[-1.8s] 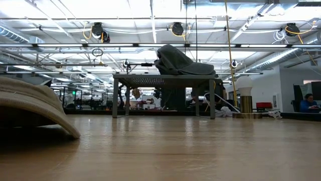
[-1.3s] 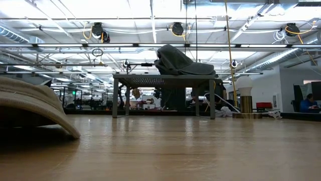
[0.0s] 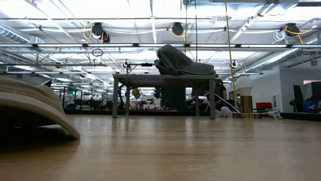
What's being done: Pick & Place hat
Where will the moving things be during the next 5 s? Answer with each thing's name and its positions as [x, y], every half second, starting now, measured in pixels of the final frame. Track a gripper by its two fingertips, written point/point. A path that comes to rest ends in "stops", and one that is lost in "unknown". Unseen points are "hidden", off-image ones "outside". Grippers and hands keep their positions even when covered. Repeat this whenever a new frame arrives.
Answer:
tan baseball cap: hidden hidden hidden [198, 1] hidden hidden hidden [157, 14] [132, 36] [135, 46] [138, 55]
robot's right gripper: outside outside outside outside outside outside outside outside [135, 12]/[135, 13] [135, 38]/[136, 39] [145, 42]/[145, 42]

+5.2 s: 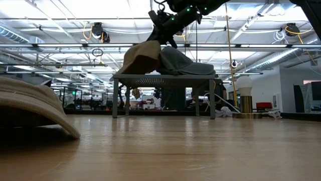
tan baseball cap: [139, 59] [140, 61] [140, 61] [132, 65] [109, 79] [98, 86] [98, 86] [98, 86] [98, 86] [98, 86] [95, 74]
robot's left gripper: outside outside outside outside outside outside [98, 27]/[110, 21] [94, 61]/[107, 59] [92, 68]/[105, 66] [94, 74]/[103, 73] [93, 62]/[93, 62]
robot's right gripper: [147, 45]/[147, 45] [153, 54]/[154, 55] [155, 56]/[158, 56] [147, 27]/[151, 29] [134, 49]/[137, 50] [152, 35]/[156, 37] outside outside outside stops

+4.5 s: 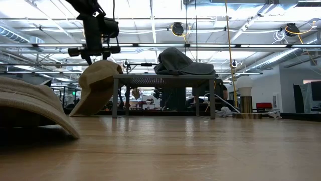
tan baseball cap: [98, 86] [95, 74] [105, 66] [125, 63] [138, 63] [140, 63] stops
robot's left gripper: [94, 74]/[103, 73] [93, 62]/[93, 62] [100, 39]/[100, 39] [130, 49]/[130, 48] [154, 51]/[155, 51] [157, 58]/[159, 57] [149, 47]/[161, 41] [147, 23]/[157, 13] [121, 12]/outside [87, 7]/outside outside

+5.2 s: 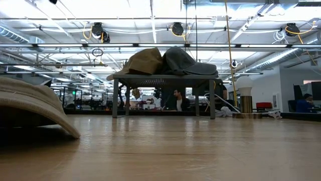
tan baseball cap: [24, 107] [24, 107] [24, 107] [22, 107] [19, 107] [22, 94] [32, 60] [76, 11] hidden hidden hidden
robot's left gripper: [50, 3]/outside [15, 28]/[34, 20] outside/[2, 66] outside outside outside outside outside outside outside outside

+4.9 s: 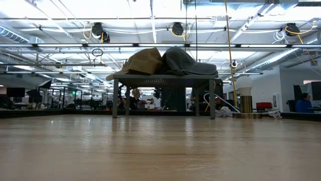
tan baseball cap: hidden hidden hidden hidden hidden hidden hidden hidden hidden [198, 2] [168, 16]
robot's left gripper: outside outside outside outside outside outside outside outside outside outside [142, 5]/[142, 5]

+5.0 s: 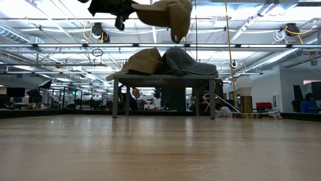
tan baseball cap: [140, 62] [140, 62] [139, 64] [138, 66] stops
tan baseball cap: [168, 16] [144, 24] [143, 36] [141, 48] [140, 59] [139, 63] stops
robot's left gripper: [142, 5]/[142, 5] [120, 11]/[120, 11] [109, 22]/[110, 22] [112, 35]/[112, 35] [123, 48]/[123, 48] [123, 57]/[124, 57] [119, 61]/[125, 56] [108, 68]/[120, 62] [105, 60]/[115, 54] [120, 56]/[129, 50] [132, 62]/[140, 56]

